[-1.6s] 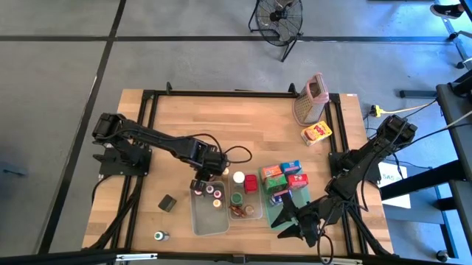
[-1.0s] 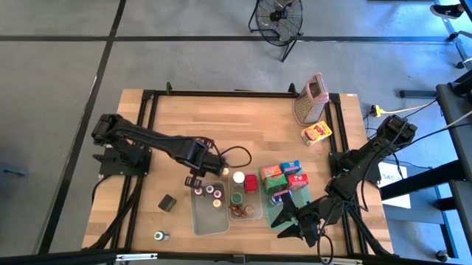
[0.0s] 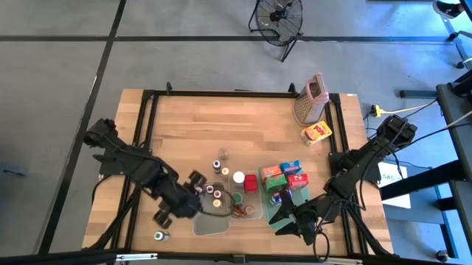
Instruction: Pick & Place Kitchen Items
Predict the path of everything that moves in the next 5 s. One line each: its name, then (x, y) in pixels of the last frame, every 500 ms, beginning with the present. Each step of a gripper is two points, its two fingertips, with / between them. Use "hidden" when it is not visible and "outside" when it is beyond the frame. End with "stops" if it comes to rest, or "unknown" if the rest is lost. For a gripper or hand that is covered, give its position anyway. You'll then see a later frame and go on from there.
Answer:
robot's left gripper: (197, 203)/(192, 209) (201, 201)/(197, 206) (206, 196)/(203, 201) (208, 195)/(204, 201) (209, 195)/(205, 201) (211, 193)/(206, 200) (212, 192)/(205, 201) (211, 182)/(205, 192) (194, 155)/(188, 166) (188, 143)/(181, 154) (191, 131)/(188, 143)
robot's right gripper: (275, 233)/(269, 223) (275, 234)/(269, 224) (275, 234)/(269, 223) (273, 231)/(267, 221) (273, 231)/(267, 221) (273, 231)/(267, 221) (273, 231)/(267, 221) (273, 231)/(267, 221) (272, 227)/(268, 216) (267, 207)/(265, 196) (266, 184)/(263, 172)

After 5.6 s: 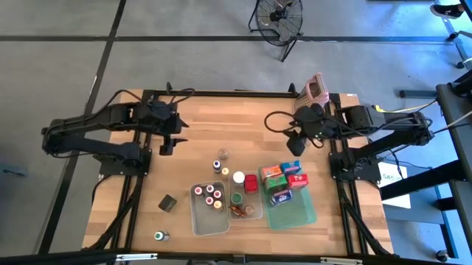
robot's right gripper: (284, 134)/(290, 125) (308, 134)/(317, 128) (324, 129)/(332, 125) (343, 130)/(351, 127) (346, 116)/(356, 114) (345, 97)/(356, 94) (340, 117)/(349, 116) (334, 127)/(342, 126) (341, 128)/(350, 125) (341, 128)/(349, 124) (334, 131)/(341, 127)

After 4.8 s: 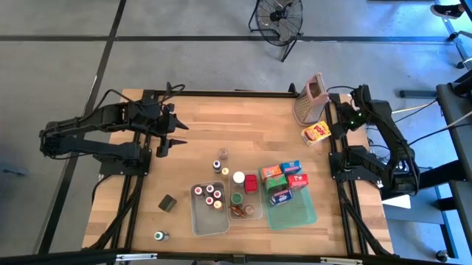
robot's left gripper: (189, 130)/(187, 142) (188, 130)/(187, 143) (189, 131)/(188, 143) (195, 132)/(193, 144) (200, 129)/(198, 142) (200, 127)/(199, 139) (203, 125)/(202, 137) (207, 126)/(206, 138) (208, 127)/(207, 139) (208, 127)/(207, 139) (208, 131)/(207, 143)
robot's right gripper: (336, 131)/(343, 127) (335, 129)/(341, 123) (348, 123)/(356, 115) (338, 139)/(341, 128) (335, 146)/(335, 135) (326, 139)/(323, 129) (323, 146)/(319, 137) (317, 144)/(315, 135) (317, 146)/(315, 137) (319, 146)/(315, 138) (315, 144)/(311, 136)

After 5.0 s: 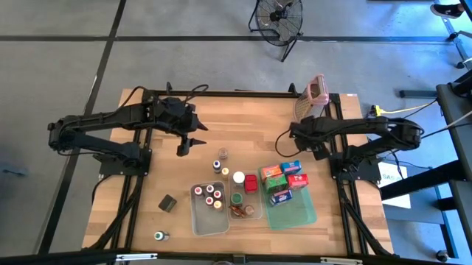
yellow cereal box: hidden hidden hidden hidden hidden (292, 120) (284, 114) (275, 116) (271, 116) stops
robot's left gripper: (208, 131)/(207, 143) (209, 138)/(206, 150) (209, 141)/(206, 154) (209, 142)/(206, 154) (208, 142)/(206, 154) (210, 134)/(210, 146) (234, 130)/(236, 141) (247, 129)/(248, 141) (248, 130)/(248, 143) (247, 128)/(247, 142) (246, 124)/(248, 143)
robot's right gripper: (315, 144)/(311, 136) (312, 143)/(310, 137) (309, 142)/(309, 141) (305, 140)/(305, 139) (297, 134)/(297, 132) (290, 130)/(289, 129) (286, 122)/(285, 122) (277, 127)/(276, 127) stops

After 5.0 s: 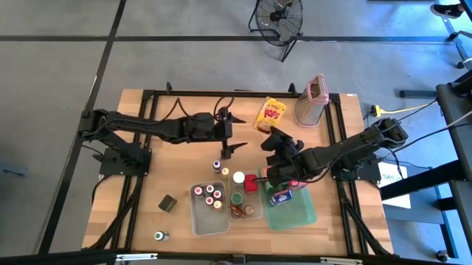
yellow cereal box: (270, 116) (266, 118) (258, 119) (248, 121) (246, 122) (245, 123) (245, 124) (245, 126) (244, 129) (243, 130) (239, 131)
robot's left gripper: (246, 124)/(248, 143) (245, 121)/(248, 140) (242, 119)/(244, 133) (242, 118)/(243, 132) (243, 121)/(243, 136) (244, 121)/(245, 138) (245, 123)/(245, 139) (245, 126)/(245, 136) (245, 128)/(245, 134) (244, 129)/(244, 135) (237, 129)/(238, 136)
robot's right gripper: (273, 127)/(272, 127) (273, 127)/(271, 127) (263, 128)/(262, 128) (258, 129)/(257, 129) (255, 131)/(254, 131) (255, 131)/(254, 132) (254, 132)/(253, 132) (252, 135)/(251, 135) (255, 133)/(253, 132) (272, 121)/(273, 118) (298, 118)/(302, 112)

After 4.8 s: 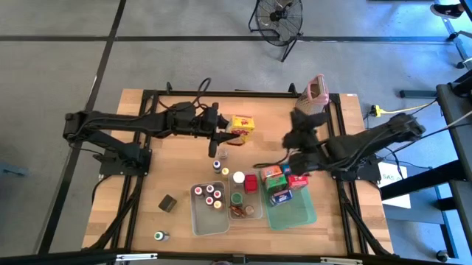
yellow cereal box: (240, 130) (237, 132) (237, 138) (235, 149) (236, 151) stops
robot's left gripper: (240, 128)/(240, 134) (237, 130)/(237, 137) (237, 136)/(237, 143) (237, 148)/(236, 156) stops
robot's right gripper: (291, 113)/(294, 109) (297, 141)/(299, 135) (275, 148)/(278, 131) (267, 156)/(267, 136) (264, 159)/(263, 139) (253, 158)/(254, 138) (253, 155)/(255, 136) (264, 159)/(268, 139) (263, 165)/(264, 145) (254, 163)/(255, 138) (243, 165)/(242, 140)

